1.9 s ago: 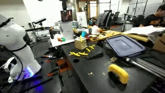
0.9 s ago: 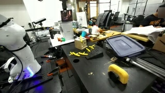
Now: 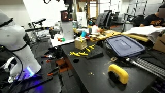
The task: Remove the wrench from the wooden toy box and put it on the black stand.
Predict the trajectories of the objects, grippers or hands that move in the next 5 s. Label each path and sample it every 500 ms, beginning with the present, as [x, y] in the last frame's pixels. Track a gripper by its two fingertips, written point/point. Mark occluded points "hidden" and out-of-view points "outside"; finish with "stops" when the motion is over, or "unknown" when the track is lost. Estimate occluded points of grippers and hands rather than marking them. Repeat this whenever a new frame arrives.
gripper: [72, 18]/[70, 19] [78, 21]/[74, 22] [80, 22]/[74, 23] [77, 22]/[71, 23] [80, 28]/[72, 29] [83, 30]/[76, 31] [85, 32]/[78, 32] [86, 33]/[80, 33] stops

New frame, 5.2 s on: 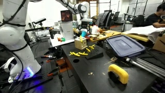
gripper: [87, 34]/[80, 33] [89, 36]/[83, 36] [90, 40]/[84, 39] [91, 38]/[85, 37] [87, 37]/[81, 36] [83, 38]/[78, 36] [81, 39]/[75, 37] [81, 39]/[75, 38] [83, 39]/[77, 38] [84, 40]/[78, 39] [84, 41]/[79, 40]

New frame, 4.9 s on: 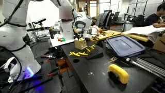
yellow T-handle wrench: [81, 41] [81, 41] [81, 41] [81, 41] [81, 41] [81, 41] [82, 37] [83, 33] [85, 29] [86, 27] [89, 31]
wooden toy box: [81, 43] [81, 43] [81, 43] [81, 43] [80, 43] [80, 43] [81, 43] [82, 43] [84, 42] [83, 42] [82, 42]
gripper: [85, 41]/[79, 40] [84, 39]/[78, 39] [83, 39]/[77, 39] [82, 39]/[77, 39] [81, 39]/[79, 39] [81, 39]/[79, 39] [82, 36]/[80, 36] [84, 32]/[83, 33] [85, 28]/[83, 29] [86, 25]/[85, 26] [89, 27]/[88, 27]

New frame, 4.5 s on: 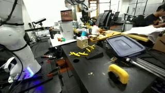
yellow T-handle wrench: [86, 27] [89, 31] [92, 35] [94, 36] [95, 39] [95, 40] [95, 41] [96, 42] stops
gripper: [86, 25]/[85, 25] [89, 27]/[88, 27] [92, 32]/[91, 33] [95, 34]/[93, 34] [95, 36]/[94, 36] [95, 37]/[94, 37] [95, 37]/[94, 38] [96, 39]/[95, 39] stops

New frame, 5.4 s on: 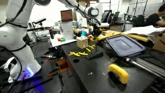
gripper: [96, 39]/[95, 40] [97, 40]/[96, 40] [99, 41]/[97, 41] [100, 41]/[98, 42] [104, 42]/[98, 45] [105, 42]/[100, 45] [106, 39]/[100, 42] [103, 37]/[98, 39] [101, 36]/[96, 38] [100, 36]/[95, 37] [98, 36]/[93, 37]

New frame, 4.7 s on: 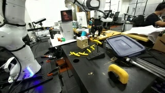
gripper: [99, 36]/[94, 37] [98, 36]/[93, 37] [97, 35]/[92, 36] [93, 35]/[88, 36] [88, 34]/[85, 35] [79, 32]/[78, 33] [76, 32]/[74, 33] [79, 33]/[73, 34] [82, 33]/[74, 33] [88, 35]/[80, 34] [93, 36]/[85, 34]

